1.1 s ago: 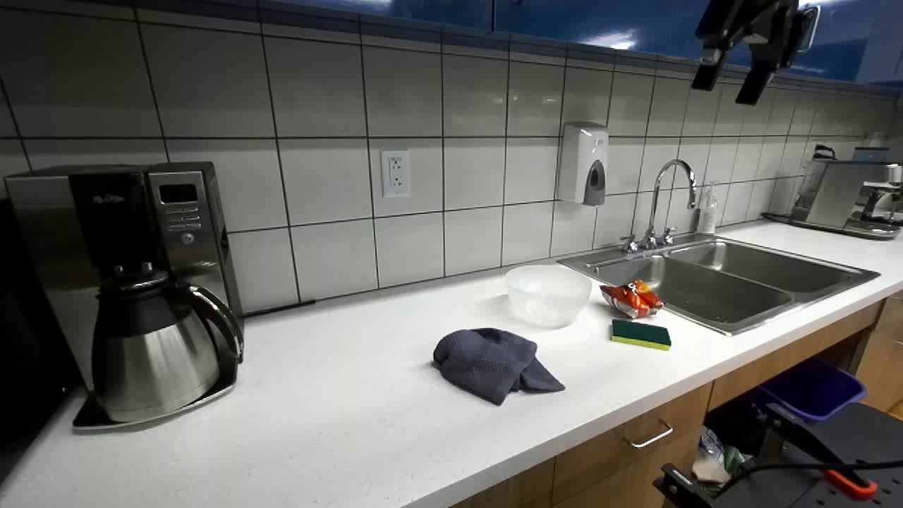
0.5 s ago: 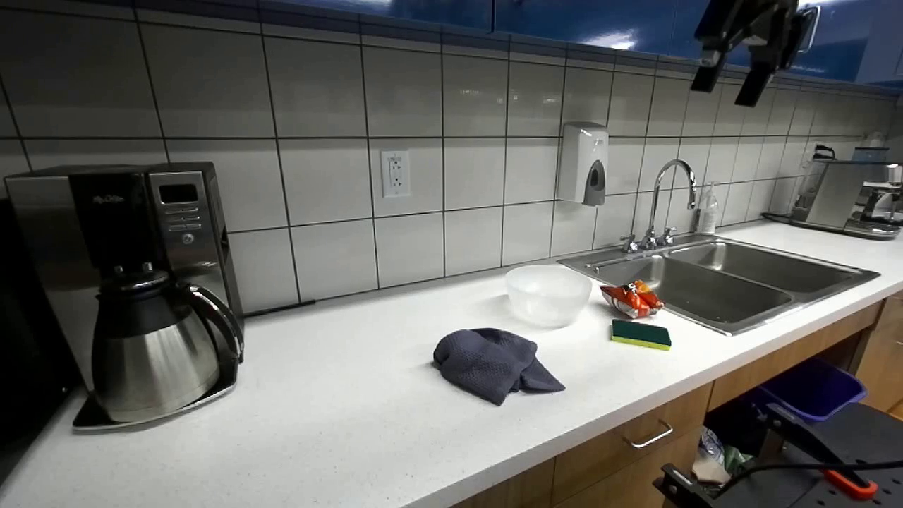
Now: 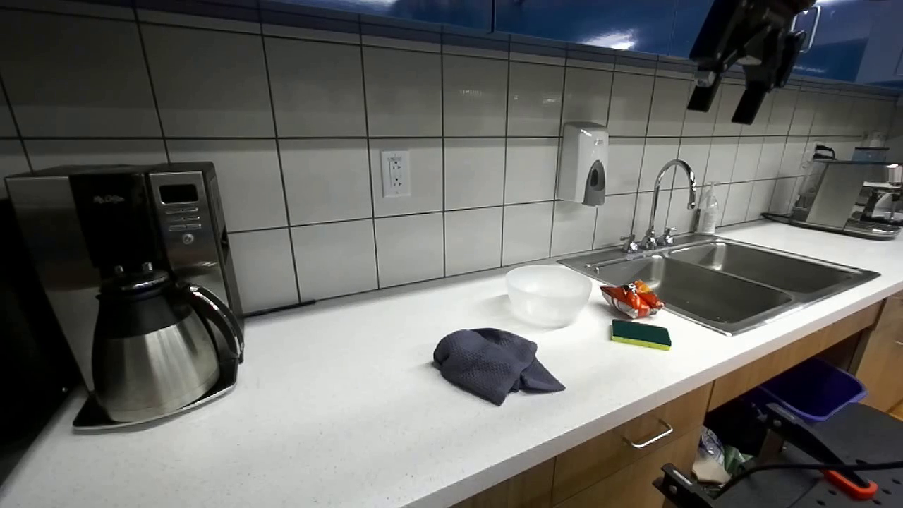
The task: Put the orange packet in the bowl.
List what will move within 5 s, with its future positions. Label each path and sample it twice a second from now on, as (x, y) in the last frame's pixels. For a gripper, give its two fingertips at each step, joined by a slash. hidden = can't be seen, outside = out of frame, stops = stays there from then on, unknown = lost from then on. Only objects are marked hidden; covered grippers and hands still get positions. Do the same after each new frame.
gripper: (737, 122)/(700, 112) (740, 156)/(693, 150) (740, 195)/(684, 190) (724, 224)/(668, 220) (694, 244)/(643, 241) (670, 260)/(625, 256) (667, 271)/(624, 268) (670, 278)/(628, 275) (669, 285)/(628, 282) (659, 287)/(633, 285) (647, 287)/(645, 286)

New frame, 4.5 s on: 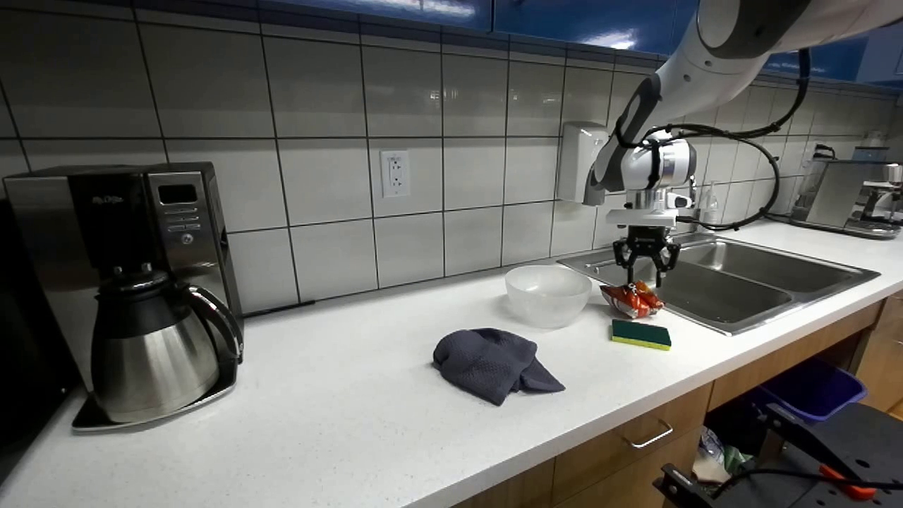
orange snack packet: (632, 299) (633, 294) (633, 289) (625, 279) (599, 259) (575, 260) (568, 269) (568, 278) (563, 284) (559, 295) (557, 299)
gripper: (660, 287)/(632, 284) (648, 287)/(644, 286) (650, 286)/(649, 285) (630, 258)/(630, 258) (608, 241)/(608, 241) (577, 243)/(577, 243) (570, 255)/(570, 255) (574, 263)/(572, 263) (587, 262)/(562, 258) (595, 243)/(554, 237) (599, 236)/(557, 232)

